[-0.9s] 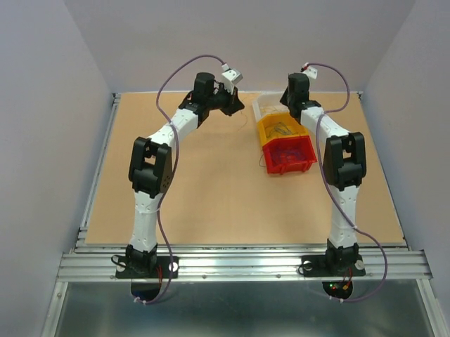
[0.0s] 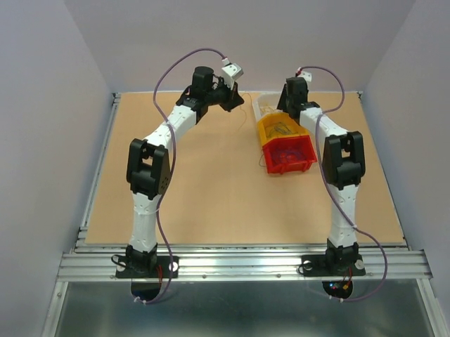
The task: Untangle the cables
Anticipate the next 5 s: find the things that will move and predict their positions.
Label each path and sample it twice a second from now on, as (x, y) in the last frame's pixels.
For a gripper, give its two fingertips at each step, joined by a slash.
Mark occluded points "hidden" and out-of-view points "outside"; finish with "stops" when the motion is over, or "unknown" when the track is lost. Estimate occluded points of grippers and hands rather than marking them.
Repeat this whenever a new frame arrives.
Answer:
thin yellow cable: (245, 110) (245, 111) (245, 112) (245, 111) (249, 109) (252, 107) (270, 100) (270, 106) (268, 112) (270, 117) (271, 118)
white bin: (276, 107) (276, 107) (276, 107) (276, 107) (276, 107) (276, 107) (276, 107) (276, 107) (276, 111) (277, 116) (277, 117)
yellow bin: (282, 129) (282, 129) (282, 129) (282, 129) (282, 129) (282, 129) (282, 129) (282, 129) (282, 133) (283, 139) (284, 141)
red bin: (289, 155) (289, 155) (289, 155) (289, 155) (289, 155) (289, 155) (289, 155) (289, 155) (290, 160) (291, 167) (292, 168)
robot's left gripper: (244, 101)/(244, 101) (244, 102)/(244, 102) (244, 103)/(244, 103) (246, 103)/(246, 103) (247, 103)/(247, 103) (242, 99)/(249, 104) (228, 94)/(236, 99) (230, 95)/(238, 101) stops
robot's right gripper: (283, 104)/(293, 107) (261, 99)/(280, 94) (242, 120)/(256, 108) (235, 115)/(250, 103) (241, 106)/(247, 102) (249, 101)/(249, 101) (275, 92)/(275, 92) (278, 100)/(278, 100) (277, 109)/(277, 109) (275, 117)/(279, 116) (274, 116)/(282, 115)

